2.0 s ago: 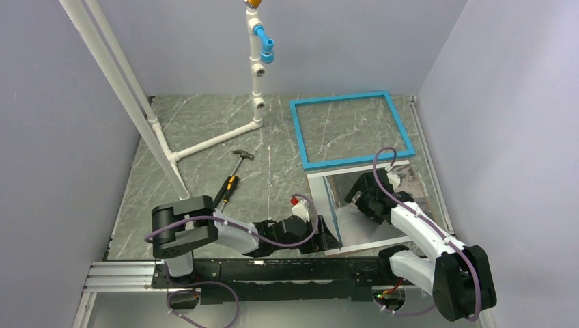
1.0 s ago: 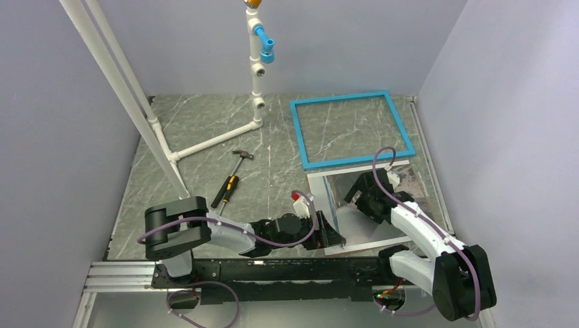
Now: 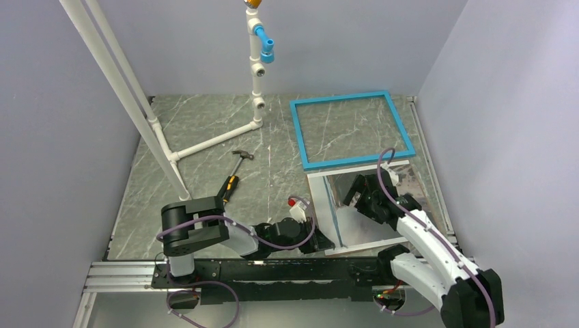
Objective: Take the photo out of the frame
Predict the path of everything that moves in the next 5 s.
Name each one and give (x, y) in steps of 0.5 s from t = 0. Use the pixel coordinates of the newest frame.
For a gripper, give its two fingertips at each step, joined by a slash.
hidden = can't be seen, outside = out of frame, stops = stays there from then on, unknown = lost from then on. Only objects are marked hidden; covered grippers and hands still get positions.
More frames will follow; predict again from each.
robot's left gripper: (333, 245)/(334, 245) (333, 248)/(343, 245) (319, 246)/(333, 243) (324, 250)/(340, 247) (325, 253)/(341, 249) (325, 252)/(342, 250) (329, 249)/(347, 249) (325, 251)/(341, 249) stops
robot's right gripper: (345, 200)/(367, 213) (337, 198)/(361, 208) (334, 206)/(358, 215) (334, 208)/(358, 217) (334, 208)/(358, 217) (334, 208)/(358, 216) (334, 207)/(358, 216) (334, 207)/(358, 216) (334, 207)/(358, 216) (334, 207)/(358, 216) (344, 200)/(368, 212)

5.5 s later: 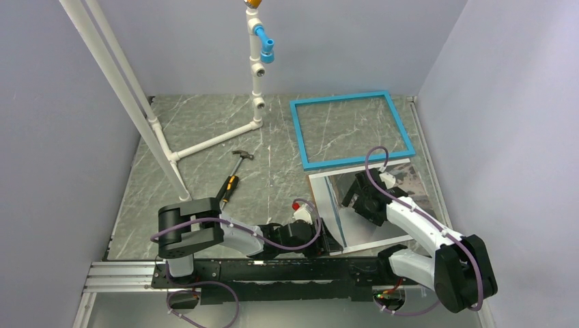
robot's left gripper: (330, 252)/(342, 248) (334, 249)/(347, 245) (331, 254)/(342, 249) (331, 253)/(338, 249) (331, 250)/(334, 249) (331, 249)/(333, 248) (332, 246)/(333, 246) (334, 241)/(334, 241) (327, 243)/(327, 243) (324, 241)/(324, 241) (330, 237)/(330, 237)
robot's right gripper: (347, 205)/(370, 218) (347, 204)/(369, 218) (347, 204)/(369, 218) (347, 204)/(369, 218) (347, 204)/(369, 218) (347, 203)/(369, 217) (347, 202)/(369, 216) (343, 200)/(366, 211) (323, 202)/(349, 205) (319, 190)/(345, 193) (323, 188)/(349, 190)

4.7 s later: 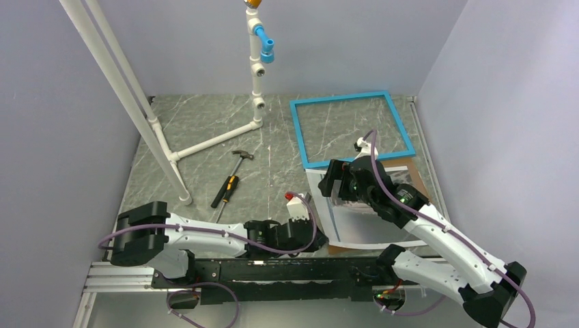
white-bordered landscape photo: (365, 207) (365, 207) (365, 209) (352, 213) (335, 217) (306, 221) (289, 224) stops
robot's left gripper: (328, 239)/(328, 239) (330, 238)/(330, 238) (333, 236)/(333, 236) (331, 229)/(331, 229) (296, 222)/(296, 222) (258, 210)/(258, 210) (241, 201)/(241, 201) (241, 226)/(262, 228) (229, 241)/(254, 238) (222, 246)/(249, 241) (225, 246)/(250, 240)
robot's right gripper: (320, 185)/(346, 187) (324, 189)/(350, 192) (327, 189)/(354, 192) (328, 190)/(354, 193) (323, 193)/(349, 194) (285, 229)/(308, 212) (261, 251)/(282, 224) (286, 221)/(311, 210) (292, 226)/(301, 223) (291, 227)/(296, 226) (289, 226)/(294, 225)

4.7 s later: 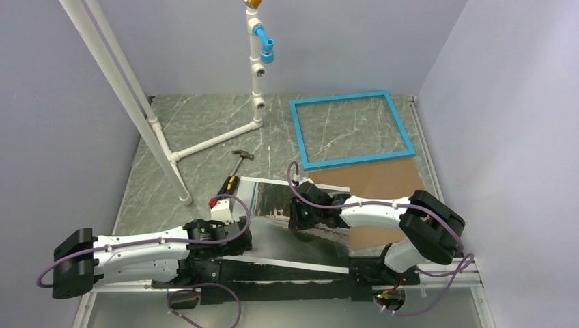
white-bordered landscape photo: (289, 224) (289, 223) (289, 223) (291, 222) (291, 222) (291, 222) (290, 222) (291, 222) (277, 207) (261, 183) (303, 149)
robot's left gripper: (222, 248)/(248, 243) (236, 245)/(259, 239) (242, 244)/(262, 237) (245, 233)/(262, 226) (244, 224)/(264, 219) (246, 225)/(263, 223) (249, 231)/(255, 229) (248, 230)/(249, 229) (245, 222)/(245, 222) (229, 181)/(229, 181) (326, 137)/(326, 137)
robot's right gripper: (290, 226)/(294, 225) (286, 226)/(291, 225) (284, 225)/(288, 224) (284, 225)/(288, 224) (284, 225)/(288, 224) (284, 225)/(288, 224) (285, 226)/(289, 225) (289, 228)/(293, 227) (300, 226)/(304, 225) (330, 189)/(331, 189) (359, 177)/(360, 177)

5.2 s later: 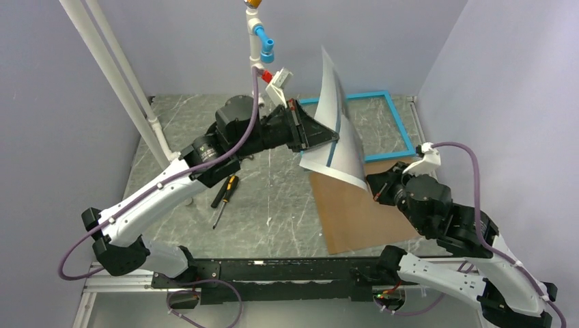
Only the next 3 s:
white-bordered landscape photo: (338, 132) (348, 202) (353, 204) (362, 204) stops
robot's left gripper: (339, 136)/(339, 136) (316, 210)/(316, 210) (323, 222)/(323, 222) (334, 225)/(343, 218) (309, 239)/(330, 224) (251, 214)/(281, 213) (219, 198)/(235, 209)
robot's right gripper: (368, 175)/(369, 176) (367, 184)/(368, 184) (365, 188)/(366, 188) (364, 191)/(365, 191) (364, 192)/(365, 192) (359, 187)/(379, 190) (354, 181)/(383, 180)

